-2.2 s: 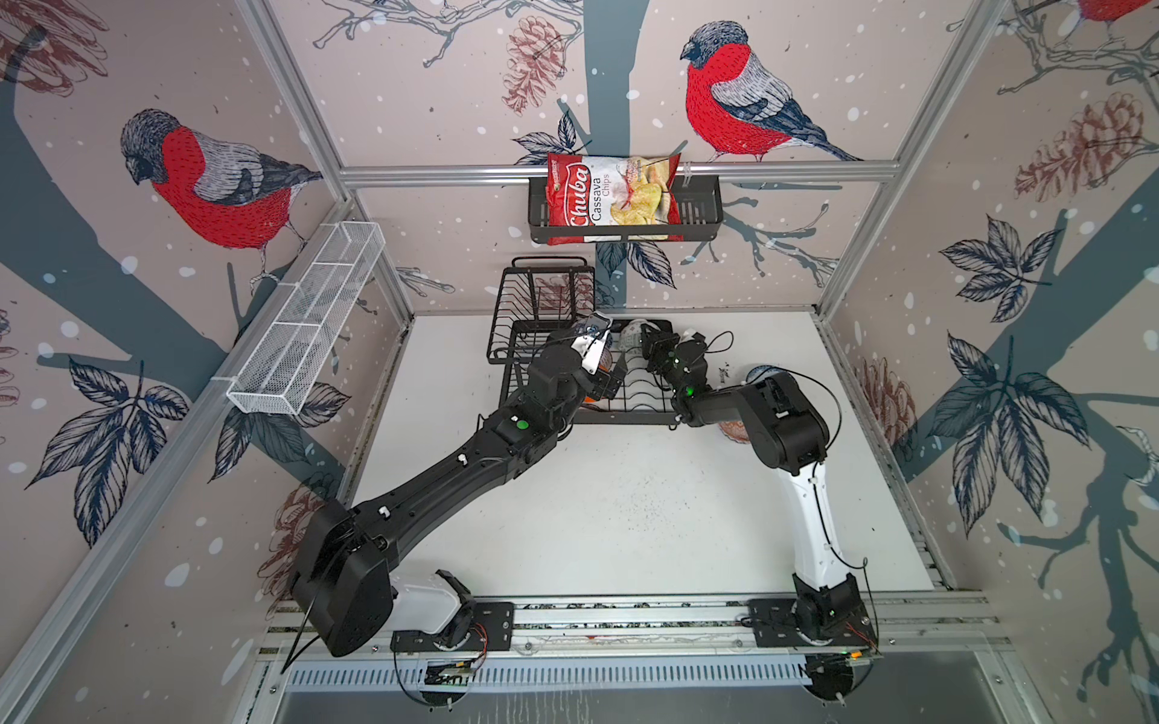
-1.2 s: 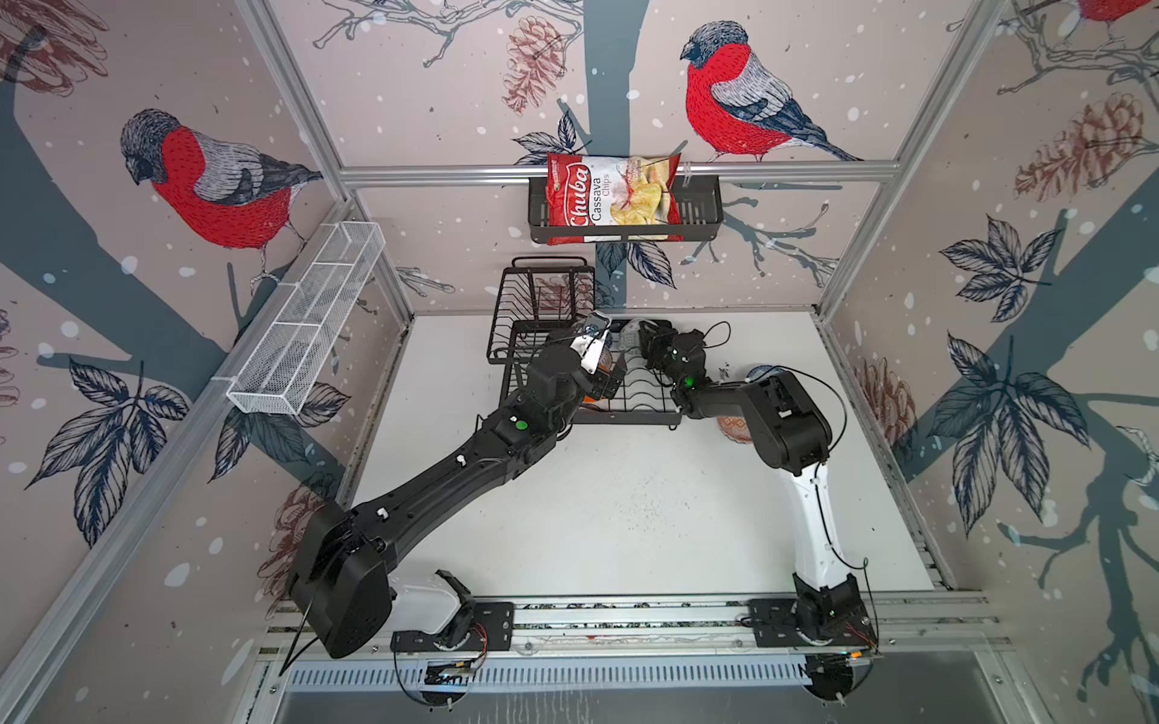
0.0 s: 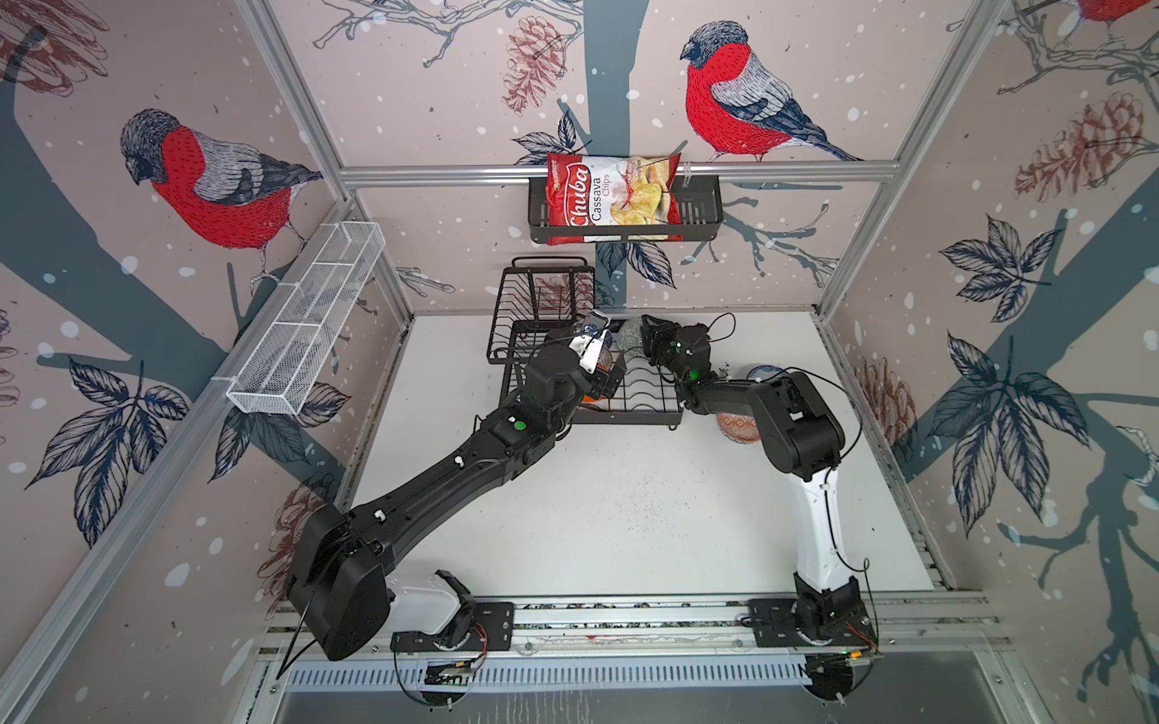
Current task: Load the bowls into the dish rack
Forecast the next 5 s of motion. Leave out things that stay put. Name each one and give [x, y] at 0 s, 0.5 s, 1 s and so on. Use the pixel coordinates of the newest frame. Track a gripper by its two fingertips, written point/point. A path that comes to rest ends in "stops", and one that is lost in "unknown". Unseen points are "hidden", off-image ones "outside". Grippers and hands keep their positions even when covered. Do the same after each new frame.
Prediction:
red patterned bowl: [744, 418] [744, 418] [744, 418] [744, 418] [744, 418] [744, 418] [744, 418] [744, 418] [742, 418] [738, 420] [724, 429]
robot's left gripper: [574, 329]/[620, 351] [572, 328]/[619, 350] [567, 324]/[615, 346] [575, 327]/[625, 348] [614, 339]/[663, 363] [654, 335]/[700, 364] [667, 352]/[707, 387] [669, 365]/[709, 400] [671, 369]/[711, 403] [670, 370]/[711, 403] [658, 363]/[701, 390]
robot's right gripper: [643, 315]/[641, 326] [651, 316]/[649, 330] [663, 309]/[664, 338] [669, 304]/[679, 336] [719, 330]/[745, 358] [764, 372]/[791, 404] [767, 393]/[797, 425] [766, 411]/[795, 441] [757, 424]/[776, 442] [752, 431]/[761, 437] [745, 432]/[748, 434]

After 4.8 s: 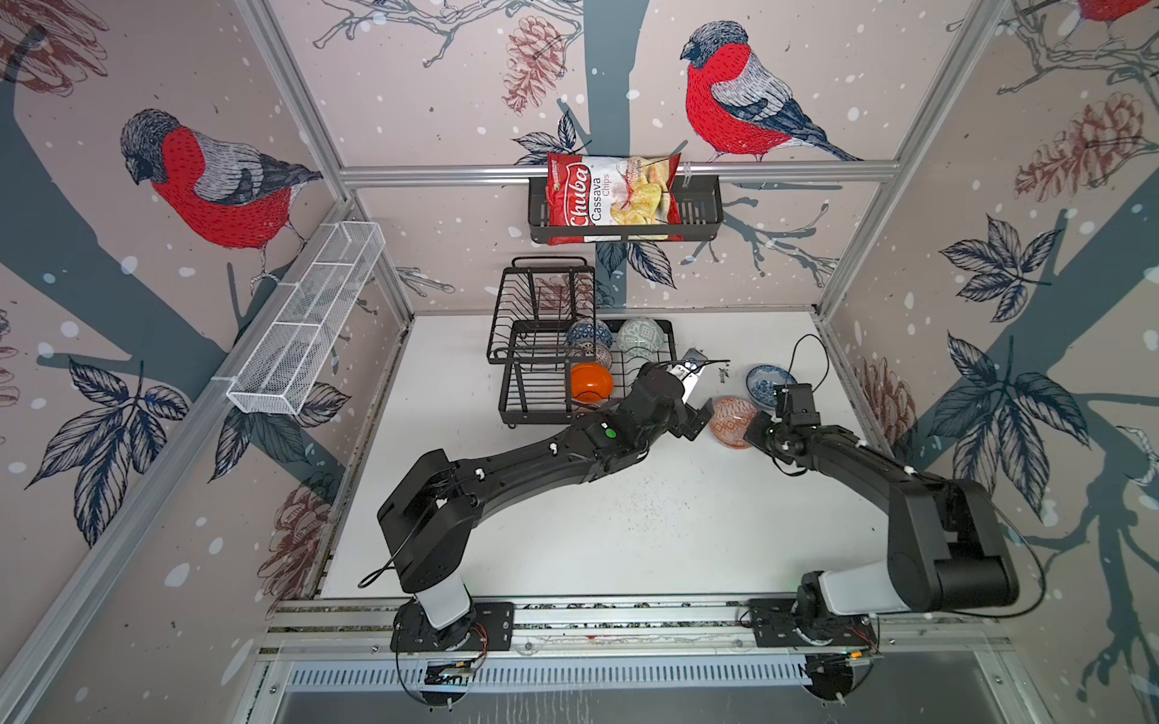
red patterned bowl: [733, 422] [709, 441] [698, 447] [698, 445] [701, 444] [701, 443] [701, 443] [701, 445] [700, 446] [697, 426] [695, 390]
robot's left gripper: [667, 368]/[708, 399] [655, 363]/[698, 386] [659, 372]/[702, 390] [663, 388]/[703, 400] [656, 424]/[690, 425] [656, 446]/[683, 443] [661, 444]/[681, 442] [672, 445]/[679, 445] [675, 446]/[677, 446] [674, 445]/[676, 445] [676, 405]/[679, 405]
robot's right gripper: [753, 434]/[756, 435] [730, 448]/[733, 450] [716, 454]/[721, 456] [721, 443]/[737, 450] [757, 421]/[778, 433] [749, 417]/[787, 437] [756, 412]/[794, 433] [759, 412]/[795, 434] [763, 411]/[799, 434] [765, 410]/[801, 433] [773, 377]/[806, 403]

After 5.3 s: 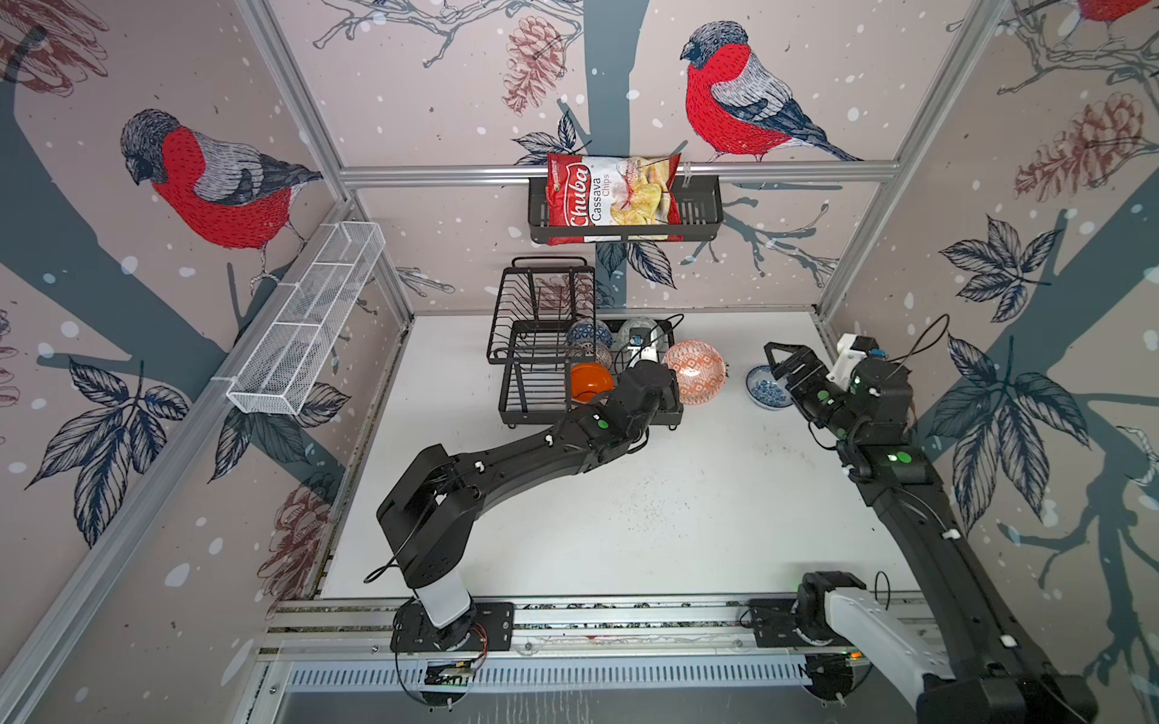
red patterned bowl: [694, 371] [681, 336] [678, 330] [671, 331] [665, 332] [664, 329] [674, 327] [683, 337] [677, 353] [656, 357] [644, 357]
robot's left gripper: [663, 367]/[666, 367] [647, 328]/[651, 328] [645, 327]/[648, 327] [643, 333]/[647, 333] [637, 335]/[640, 335] [639, 335]/[644, 336] [616, 332]/[663, 339] [623, 328]/[673, 346] [617, 353]/[661, 379] stops
robot's right gripper: [767, 346]/[788, 375] [721, 306]/[726, 337] [692, 299]/[689, 327] [682, 293]/[678, 317] [669, 302]/[667, 310] [673, 306]/[671, 310] [681, 305]/[681, 308] [696, 316]/[696, 319] [685, 334]/[685, 337] [657, 335]/[657, 337] [640, 332]/[640, 334]

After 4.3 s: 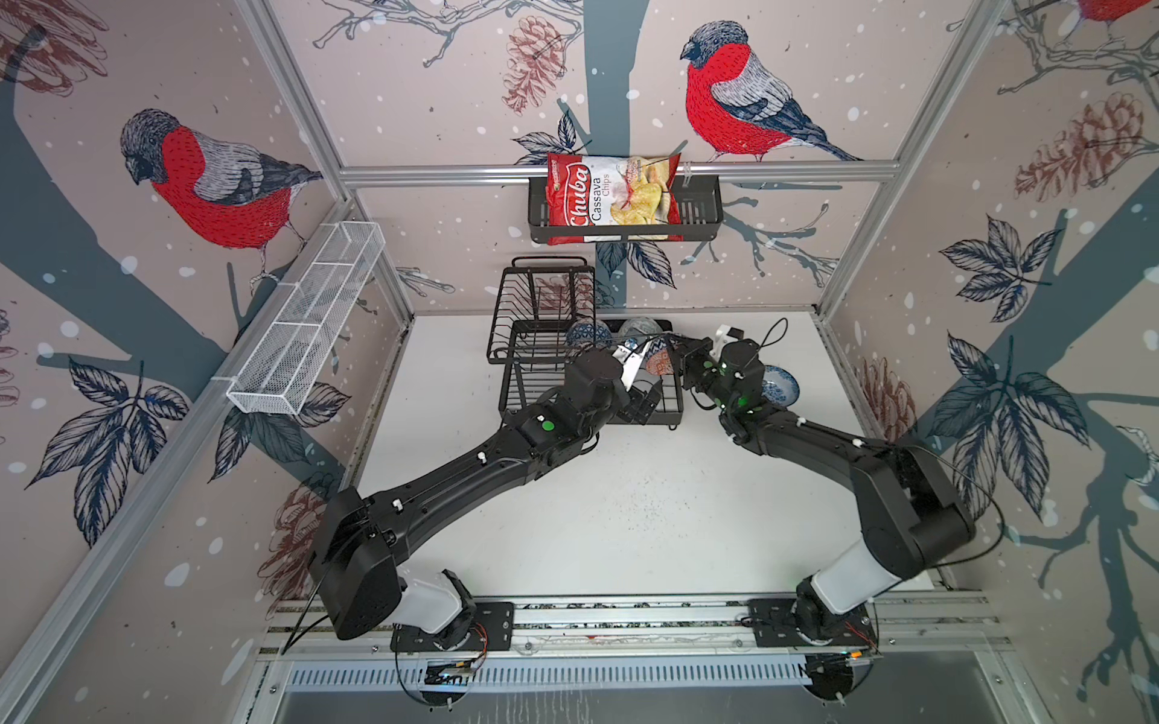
red patterned bowl: [661, 357] [647, 357] [639, 358] stops
robot's right gripper: [665, 335]/[665, 338] [644, 331]/[644, 334] [636, 336]/[636, 338] stops

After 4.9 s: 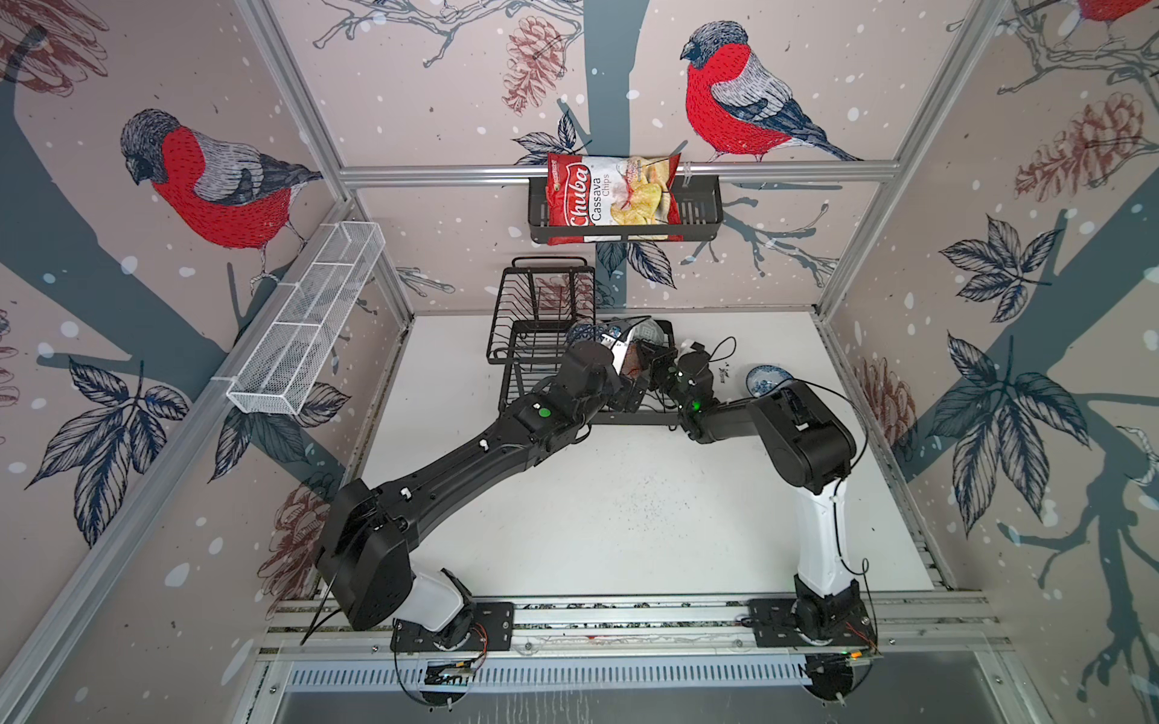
blue and white floral bowl: [771, 386] [771, 386] [771, 386] [771, 386] [771, 386] [771, 386] [771, 386] [772, 386] [771, 389] [756, 388] [744, 386]
robot's left gripper: [601, 350]/[645, 372] [601, 350]/[645, 372] [600, 350]/[644, 371] [600, 350]/[644, 371] [610, 360]/[653, 381] [631, 376]/[672, 400] stops
robot's right gripper: [637, 341]/[636, 347] [640, 338]/[640, 345] [648, 338]/[647, 347] [670, 338]/[672, 352] [715, 337]/[727, 366] [773, 358]/[797, 392] [780, 382]/[805, 408] [783, 396]/[795, 407] [783, 405]/[787, 409] [775, 402]/[778, 404] [754, 392]/[758, 394]

